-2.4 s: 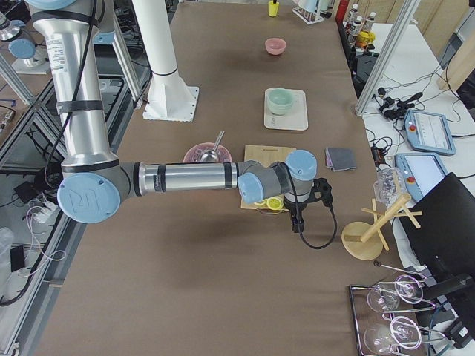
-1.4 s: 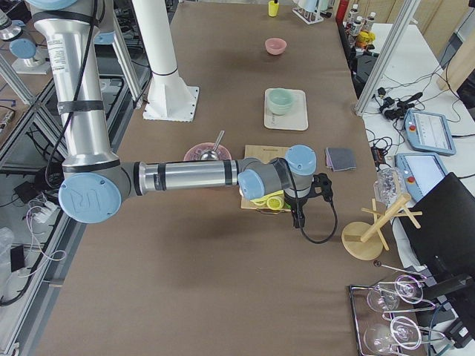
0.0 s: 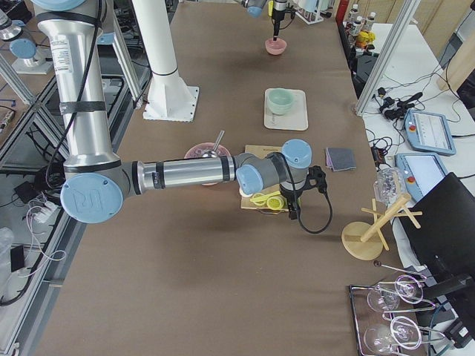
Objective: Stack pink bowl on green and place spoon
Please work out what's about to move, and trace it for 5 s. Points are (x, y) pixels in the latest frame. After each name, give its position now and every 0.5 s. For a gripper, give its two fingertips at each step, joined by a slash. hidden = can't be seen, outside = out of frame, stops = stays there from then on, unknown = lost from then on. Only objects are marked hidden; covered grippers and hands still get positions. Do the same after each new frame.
small pink bowl: (275, 46) (280, 47) (285, 48) (284, 66) (281, 87) (279, 92) (281, 95) stops
white spoon: hidden hidden (270, 176) (270, 176) (270, 176) (270, 176) (270, 176) (270, 176) (271, 175) (273, 173) (278, 157)
left gripper: (275, 42)/(275, 39) (280, 43)/(280, 40) (285, 44)/(285, 41) (283, 60)/(283, 58) (279, 81)/(279, 78) (278, 86)/(278, 84) (279, 87)/(279, 84) (279, 86)/(279, 83) (279, 85)/(279, 81) (278, 83)/(278, 80) (277, 76)/(277, 73)
right gripper: (293, 220)/(293, 214) (294, 212)/(294, 206) (294, 204)/(294, 198) (290, 195)/(290, 189) (285, 186)/(286, 180) (284, 186)/(284, 180) (281, 187)/(282, 181) (277, 186)/(279, 180) (275, 184)/(278, 179) (276, 178)/(278, 175) (281, 161)/(282, 158)

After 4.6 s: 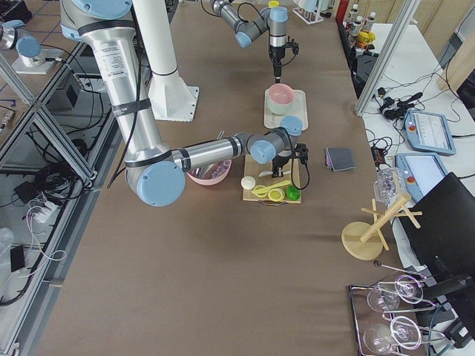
white spoon: (273, 173) (279, 153) (284, 134) (286, 121) (287, 108) (288, 99) stops
left gripper: (278, 83)/(278, 79) (276, 75)/(276, 71) (275, 66)/(275, 63) (275, 58)/(275, 55) (275, 49)/(275, 46) (275, 40)/(275, 37) (275, 32)/(275, 29) (271, 23)/(271, 20) (268, 13)/(268, 11) (267, 10)/(267, 7) (268, 9)/(268, 7)
right gripper: (276, 177)/(278, 174) (283, 157)/(283, 154) (289, 137)/(289, 134) (286, 127)/(287, 124) (284, 117)/(285, 113) (286, 122)/(286, 118) (297, 172)/(297, 167) (304, 204)/(303, 198) (310, 235)/(309, 229) (317, 243)/(316, 237) (320, 239)/(319, 233)

